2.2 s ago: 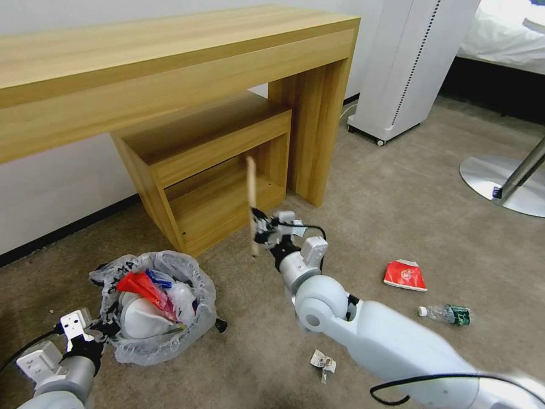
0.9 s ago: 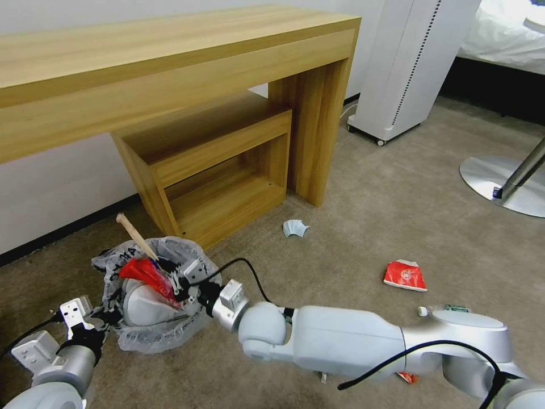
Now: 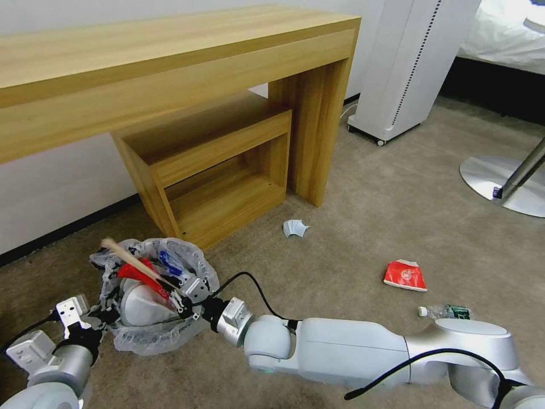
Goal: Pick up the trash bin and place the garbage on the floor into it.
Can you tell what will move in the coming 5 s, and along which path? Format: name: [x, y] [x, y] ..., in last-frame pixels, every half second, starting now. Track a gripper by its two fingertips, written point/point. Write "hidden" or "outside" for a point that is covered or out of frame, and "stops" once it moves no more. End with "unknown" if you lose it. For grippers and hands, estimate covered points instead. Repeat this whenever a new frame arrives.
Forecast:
trash bin with plastic liner: [158, 297] [157, 297] [155, 300] [153, 302] [153, 304] stops
long wooden stick: [141, 268] [140, 269] [140, 272] [140, 274] [139, 276] [140, 278] stops
robot's left gripper: [117, 290]/[118, 289] [116, 292]/[116, 292] [112, 296]/[112, 296] [110, 298]/[111, 297] [109, 298]/[109, 298] [110, 300]/[110, 300] [111, 303]/[111, 303] stops
robot's right gripper: [162, 276]/[157, 281] [171, 262]/[147, 285] [199, 232]/[162, 257] [221, 214]/[184, 234] [282, 172]/[246, 178] [354, 201]/[321, 195] [359, 265]/[326, 259] [352, 327]/[318, 322] [365, 359]/[330, 359] [352, 362]/[319, 365] [347, 363]/[316, 367]

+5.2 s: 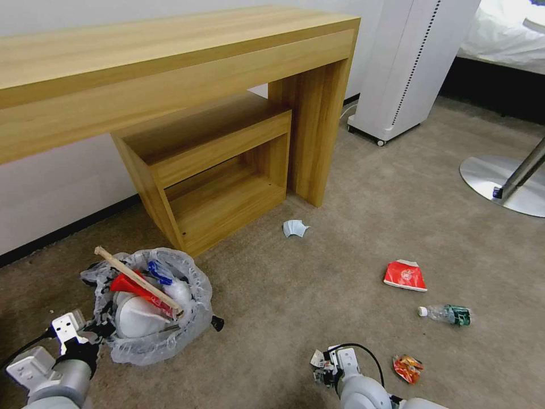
trash bin with plastic liner: [153, 307] [154, 305] [154, 304] [152, 306] [157, 306] [156, 306] [155, 305] [158, 305] [158, 306] [156, 309] [158, 319]
crumpled white printed paper: [323, 364] [324, 364] [326, 364] [311, 293] [244, 234] [208, 263] [171, 292] [165, 307] [169, 313] [169, 318] [170, 329]
robot's left gripper: [111, 304]/[111, 304] [111, 302]/[112, 302] [111, 301]/[112, 301] [110, 303]/[110, 303] [114, 301]/[115, 301] [113, 301]/[114, 301] [113, 300]/[113, 300] [115, 300]/[115, 300] [116, 301]/[116, 301] [113, 303]/[113, 303] [111, 316]/[112, 316]
robot's right gripper: [344, 364]/[316, 369] [337, 364]/[324, 367] [331, 362]/[331, 362] [315, 293]/[315, 293] [248, 234]/[247, 234] [188, 269]/[188, 269] [166, 294]/[166, 294] [175, 300]/[171, 303] [189, 291]/[165, 305] [194, 261]/[154, 282] [251, 186]/[214, 196]

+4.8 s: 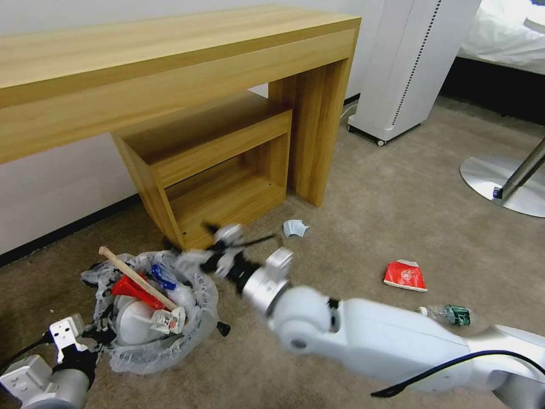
trash bin with plastic liner: [155, 312] [163, 331] [168, 332] [172, 331] [170, 329] [167, 328] stops
long wooden stick: [141, 281] [153, 298] [161, 299] [165, 297] [164, 296] [161, 296] stops
crumpled white printed paper: [169, 321] [172, 342] [175, 345] [177, 344] [176, 343] [173, 343] stops
crushed orange can: hidden [408, 369] [408, 369] [408, 369] [402, 365] [394, 358] [387, 354] [380, 349] [373, 345] [370, 343] [363, 339]
robot's left gripper: [111, 308]/[112, 307] [118, 320]/[118, 320] [127, 317]/[128, 317] [131, 313]/[131, 313] [129, 312]/[130, 312] [126, 312]/[127, 312] stops
robot's right gripper: [203, 223]/[164, 240] [326, 146]/[290, 149] [408, 157]/[370, 153] [448, 187]/[405, 181] [450, 200]/[406, 194] [454, 204]/[410, 197] [450, 206]/[406, 199] [455, 207]/[410, 200] [461, 215]/[415, 207] [463, 219]/[417, 212] [462, 219]/[415, 212]

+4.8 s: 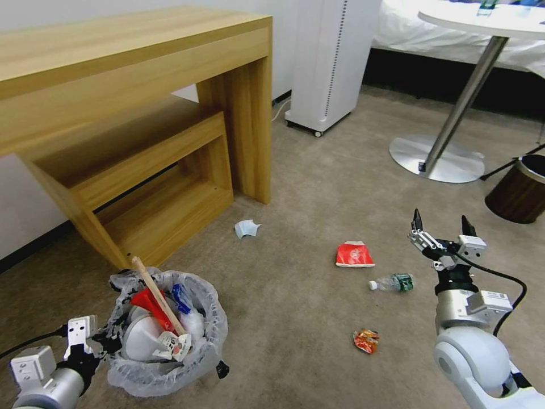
crushed orange can: [366, 341] [358, 336] [359, 347] [363, 361] stops
robot's right gripper: [465, 218]/[418, 211] [459, 220]/[413, 212] [456, 220]/[411, 213] [424, 253]/[384, 245] [401, 316]/[365, 324] [405, 332]/[382, 358] [389, 328]/[369, 354] [375, 335]/[358, 364] [370, 345]/[354, 370] [369, 348]/[355, 368] [370, 353]/[362, 364]

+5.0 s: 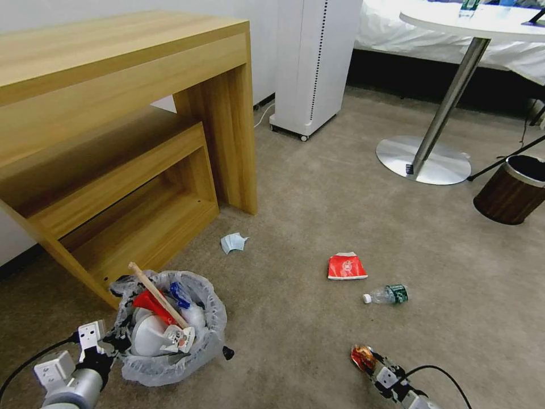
crushed orange can: [364, 359] [340, 323] [317, 288] [271, 258] [204, 247] [201, 275] [197, 287] [196, 291] [190, 309] stops
robot's right gripper: [370, 353]/[362, 364] [366, 359]/[363, 363] [349, 327]/[345, 330] [283, 236]/[279, 241] [203, 252]/[198, 257] [210, 280]/[205, 284] [202, 283]/[200, 285] [206, 290]/[204, 292] [205, 283]/[193, 295] [233, 223]/[202, 244] [339, 163]/[302, 169]

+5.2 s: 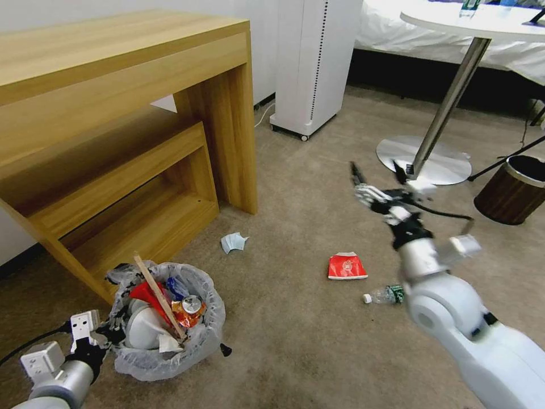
trash bin with plastic liner: [167, 320] [171, 318] [171, 319] [169, 319] [163, 319] [159, 319] [160, 319] [160, 319] [160, 320] [158, 325] [156, 339]
long wooden stick: [160, 297] [165, 295] [167, 295] [165, 295] [159, 296] [154, 296] [154, 296] [154, 296] [155, 297] [152, 301] [152, 314]
crumpled white printed paper: [171, 343] [174, 341] [173, 342] [170, 342] [165, 342] [161, 341] [162, 341] [162, 341] [163, 342] [159, 347] [157, 363]
crushed orange can: [189, 311] [193, 309] [194, 311] [192, 312] [186, 312] [181, 311] [181, 310] [182, 310] [182, 311] [181, 316] [180, 331]
robot's left gripper: [126, 308]/[126, 308] [134, 305]/[134, 305] [134, 303]/[134, 303] [131, 304]/[131, 303] [125, 303]/[125, 303] [120, 305]/[120, 305] [120, 305]/[120, 305] [120, 306]/[121, 306] [121, 306]/[121, 306] [117, 311]/[118, 311] [116, 325]/[117, 325]
robot's right gripper: [397, 162]/[357, 163] [442, 190]/[396, 189] [471, 211]/[420, 204] [472, 218]/[422, 209] [474, 220]/[423, 211] [464, 224]/[414, 216] [459, 225]/[410, 217] [456, 225]/[408, 218] [452, 224]/[403, 219] [451, 225]/[403, 220] [452, 231]/[406, 224]

